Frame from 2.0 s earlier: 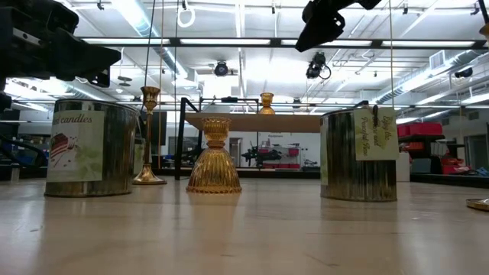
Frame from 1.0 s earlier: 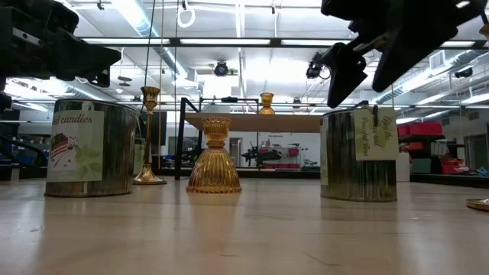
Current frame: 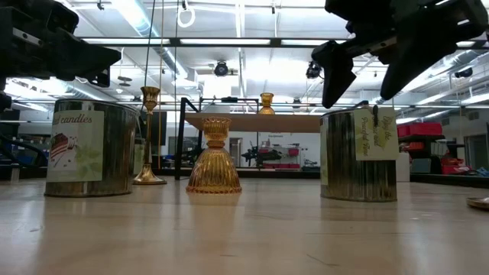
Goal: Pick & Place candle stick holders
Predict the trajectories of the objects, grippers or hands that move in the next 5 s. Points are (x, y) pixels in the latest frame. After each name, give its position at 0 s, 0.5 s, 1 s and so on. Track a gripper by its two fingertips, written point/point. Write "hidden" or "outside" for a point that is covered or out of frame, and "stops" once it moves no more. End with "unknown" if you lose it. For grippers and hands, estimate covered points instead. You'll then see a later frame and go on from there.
silver candle tin with yellow tag: (359, 155) (359, 155) (359, 155) (359, 155) (356, 155) (354, 154) (350, 149) (340, 128) (325, 97) (312, 73) (311, 74)
robot's right gripper: (380, 99)/(327, 108) (381, 88)/(329, 100) (388, 111)/(332, 119) (386, 130)/(327, 136) (386, 140)/(327, 144) (382, 140)/(327, 143) (376, 137)/(322, 140) (372, 107)/(328, 117) (350, 87)/(321, 99) (318, 62)/(306, 72) (310, 65)/(311, 71)

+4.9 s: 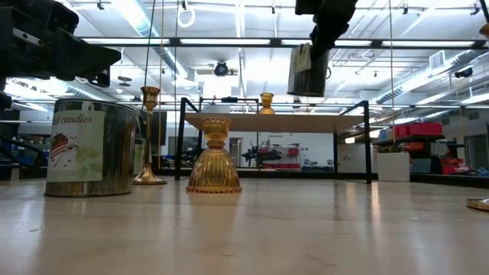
silver candle tin with yellow tag: (308, 71) (321, 87) (321, 96) (321, 102) stops
robot's right gripper: (311, 63)/(309, 69) (318, 80)/(325, 83) (315, 95)/(325, 97) (318, 99)/(330, 101) (319, 100)/(333, 102) (316, 102)/(330, 105) (316, 103)/(330, 106) (317, 99)/(331, 100) (319, 82)/(332, 86) (312, 60)/(314, 67) (305, 72)/(305, 76)

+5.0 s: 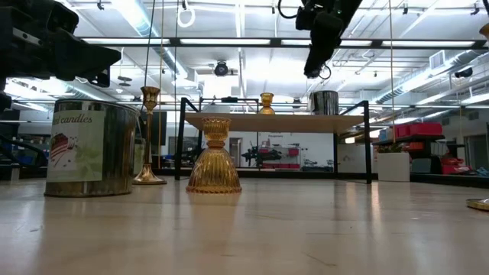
robot's right gripper: (305, 72)/(305, 76) (306, 89)/(306, 90) (319, 98)/(319, 98) (321, 99)/(321, 99) (323, 99)/(323, 99) (317, 96)/(317, 96) (298, 76)/(298, 76) (286, 62)/(286, 63) (293, 60)/(293, 60) (323, 69)/(321, 74) (345, 18)/(332, 38)

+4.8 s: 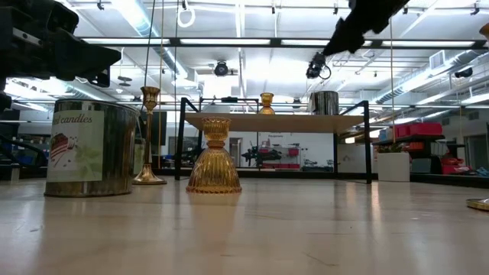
tall brass candlestick holder: (487, 116) (487, 116) (487, 116) (487, 116) (487, 116) (487, 116) (487, 116) (487, 116) (487, 116) (487, 116) (477, 100)
robot's right gripper: (331, 42)/(324, 53) (365, 9)/(343, 39) outside/(374, 26) outside/(401, 17) outside/(435, 10) outside/(447, 43) outside/(445, 57) outside/(456, 54) outside/(466, 50) outside/(466, 50) outside/(457, 43)

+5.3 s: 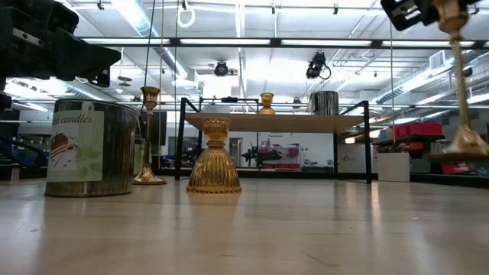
tall brass candlestick holder: (460, 76) (380, 46) (325, 32) (278, 33) (260, 46) (258, 62) (257, 75) (258, 82) stops
robot's right gripper: (457, 5)/(422, 23) outside/(359, 5) outside outside/(272, 5) (245, 12)/(248, 20) (250, 43)/(255, 48) (254, 51)/(260, 56) (253, 60)/(259, 65) (254, 63)/(264, 68) (254, 56)/(267, 63) (256, 48)/(268, 57)

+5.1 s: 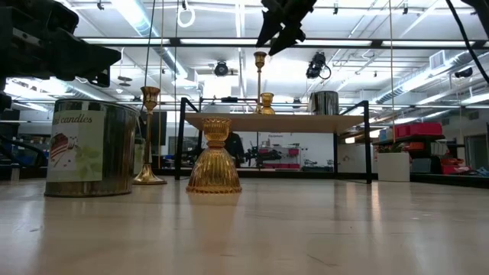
tall brass candlestick holder: (259, 84) (259, 84) (259, 84) (259, 84) (259, 84) (259, 84) (259, 84) (259, 84) (268, 79) (278, 72) (289, 65)
robot's right gripper: (257, 45)/(270, 54) (261, 34)/(273, 43) (259, 31)/(270, 42) (259, 38)/(270, 48) (259, 43)/(270, 53) (256, 44)/(266, 53) (250, 58)/(261, 65) (253, 60)/(259, 64) (255, 61)/(259, 64) (264, 49)/(268, 53) (282, 39)/(287, 42)

